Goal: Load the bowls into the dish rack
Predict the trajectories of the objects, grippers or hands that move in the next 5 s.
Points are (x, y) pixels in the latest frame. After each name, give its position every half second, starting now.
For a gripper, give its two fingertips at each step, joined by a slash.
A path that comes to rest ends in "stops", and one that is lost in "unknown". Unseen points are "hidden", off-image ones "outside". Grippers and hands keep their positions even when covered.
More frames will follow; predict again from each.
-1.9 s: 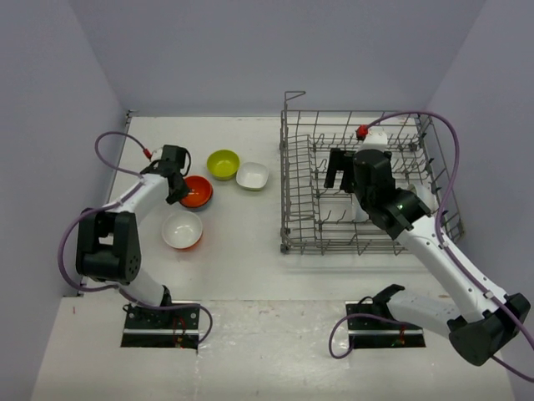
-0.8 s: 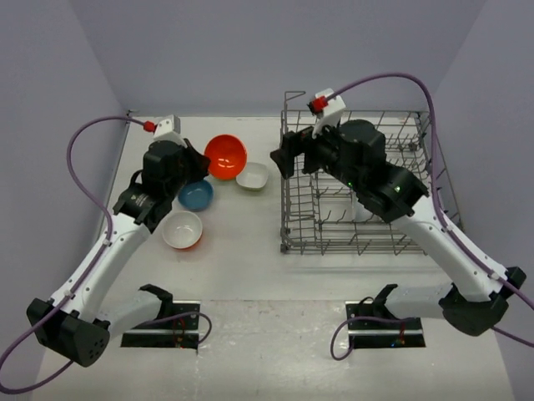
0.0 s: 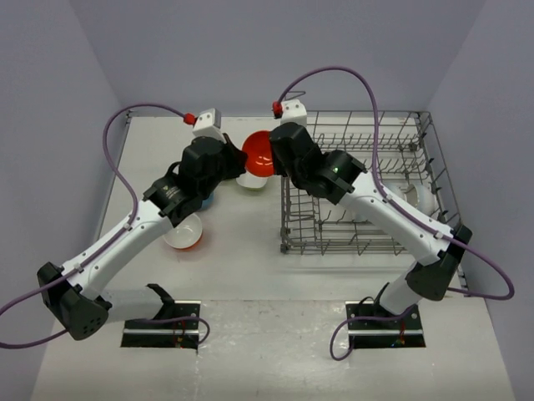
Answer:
orange bowl: (263, 154) (265, 155) hidden (418, 134) (419, 136) (419, 141) (417, 143) (416, 142) (413, 142) stops
robot's left gripper: (245, 154)/(245, 154) (239, 157)/(266, 153) (255, 155)/(283, 154) (272, 161)/(299, 164) (280, 161)/(305, 164) (283, 163)/(307, 168) stops
robot's right gripper: (279, 156)/(289, 154) (295, 147)/(296, 147) (379, 119)/(380, 118) (428, 117)/(428, 117) (429, 117)/(429, 117) (427, 126)/(427, 126) (424, 128)/(424, 127) (423, 127)/(423, 126) (419, 130)/(420, 128) (416, 135)/(419, 129) (414, 134)/(415, 132)

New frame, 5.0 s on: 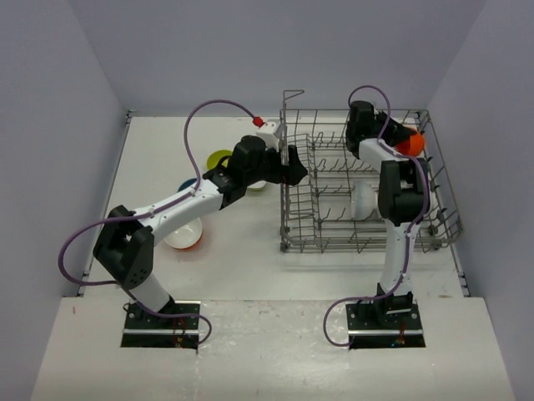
orange bowl with white inside: (182, 230) (182, 230) (182, 230) (182, 230) (182, 230) (182, 230) (182, 230) (182, 229) (183, 224) (186, 211) (206, 163)
robot's left gripper: (282, 166)/(306, 172) (282, 166)/(306, 171) (282, 167)/(305, 172) (282, 166)/(306, 172) (273, 158)/(300, 163) (185, 171)/(213, 159) (149, 243)/(173, 224) (159, 248)/(171, 237) (166, 235)/(166, 235) (167, 222)/(167, 221) (185, 168)/(185, 168)
robot's right gripper: (414, 134)/(415, 132) (405, 141)/(406, 140) (402, 147)/(407, 139) (386, 148)/(401, 127) (366, 123)/(397, 113) (370, 131)/(405, 138) (349, 151)/(381, 156) (347, 156)/(379, 160) (348, 157)/(380, 161) (346, 158)/(378, 160) (291, 163)/(319, 150)

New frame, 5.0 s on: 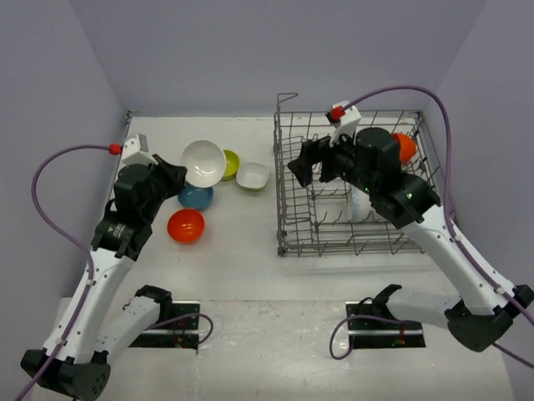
orange bowl with white inside: (203, 164) (257, 151) (266, 151) (273, 151) (276, 152) (310, 140) (376, 132) (392, 137) (387, 144) (380, 149) (373, 153)
robot's left gripper: (185, 168)/(185, 168) (238, 151)/(238, 151) (249, 151)/(249, 151) (257, 152)/(257, 152) (258, 153)/(258, 153) (255, 152)/(284, 148) (270, 159)/(299, 159) (272, 166)/(299, 166) (275, 166)/(301, 167) stops
robot's right gripper: (290, 163)/(319, 150) (265, 153)/(289, 143) (291, 146)/(291, 146) (292, 147)/(299, 145) (297, 146)/(300, 145) (328, 135)/(329, 135) (401, 120)/(403, 120) (399, 120)/(399, 120) (392, 127)/(392, 126) (386, 136)/(386, 135) (382, 146)/(385, 138)

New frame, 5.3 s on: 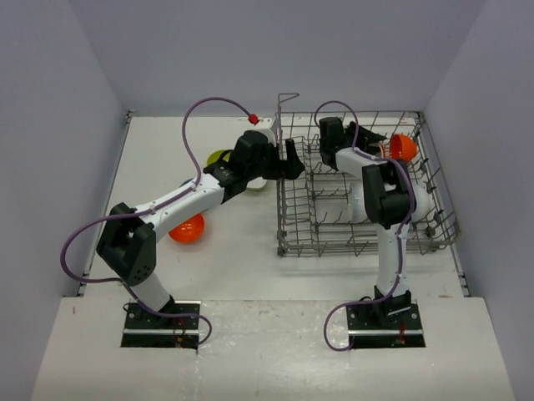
orange bowl: (186, 226) (186, 226) (186, 226) (186, 226) (186, 227) (186, 228) (192, 218) (223, 168) (253, 156) (285, 147) hidden
robot's left gripper: (277, 166)/(303, 167) (278, 166)/(303, 167) (276, 162)/(302, 164) (218, 154)/(247, 149) (155, 242)/(178, 221) (169, 247)/(174, 242) (172, 229)/(172, 229) (196, 170)/(196, 170) (239, 156)/(239, 156) (250, 151)/(275, 148) (250, 155)/(279, 153)
robot's right gripper: (382, 147)/(386, 137) (375, 143)/(381, 130) (347, 138)/(371, 122) (358, 131)/(396, 132) (348, 148)/(383, 149) (346, 150)/(380, 151) (335, 155)/(369, 153) (262, 160)/(291, 144) (269, 153)/(287, 147) (302, 144)/(303, 144) (372, 126)/(373, 126)

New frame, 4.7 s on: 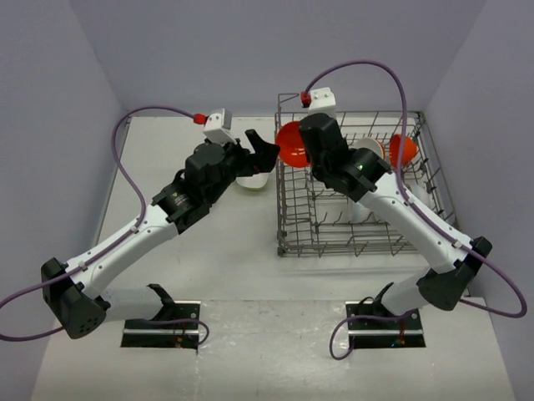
orange bowl: (296, 144) hidden (364, 136) (359, 139) (357, 148) (355, 150) (361, 145) (364, 141) (356, 150) (351, 153) (347, 154)
robot's left gripper: (250, 149)/(278, 147) (257, 161)/(285, 161) (269, 169)/(296, 172) (269, 169)/(295, 172) stops
robot's right gripper: (320, 138)/(320, 138) (369, 128)/(369, 128) (369, 123)/(370, 123) (361, 123)/(361, 123) (358, 134)/(358, 134) (357, 137)/(357, 136) (367, 130)/(367, 130) (369, 127)/(369, 126) (358, 136)/(358, 135) (353, 145)/(356, 131) (340, 141)/(347, 118)

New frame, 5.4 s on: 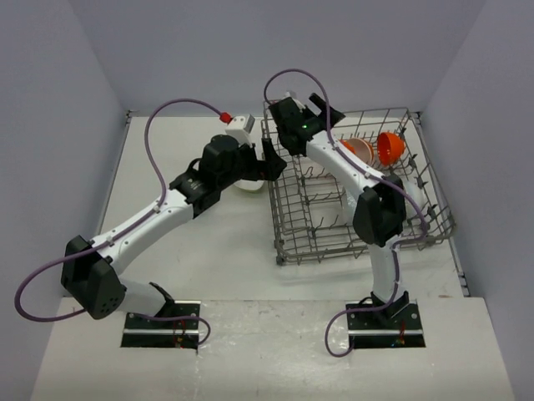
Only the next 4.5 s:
blue bowl: hidden (195, 195) (195, 195) (196, 200) (193, 193) (230, 166) (254, 159) (271, 160) (289, 149) (316, 114)
robot's left gripper: (258, 160)/(285, 163) (212, 169)/(239, 162) (169, 215)/(193, 199) (181, 217)/(188, 212) (180, 207)/(180, 207) (219, 161)/(220, 161) (245, 161)/(246, 161) (254, 159)/(255, 159) (256, 158)/(282, 157) (262, 163)/(289, 163)
robot's right gripper: (326, 136)/(344, 115) (351, 136)/(387, 135) (355, 151)/(390, 158) (353, 153)/(388, 159) (348, 156)/(383, 159) (286, 164)/(314, 150) (271, 166)/(292, 152) (279, 160)/(286, 158) (311, 139)/(313, 139) (335, 92)/(337, 91)

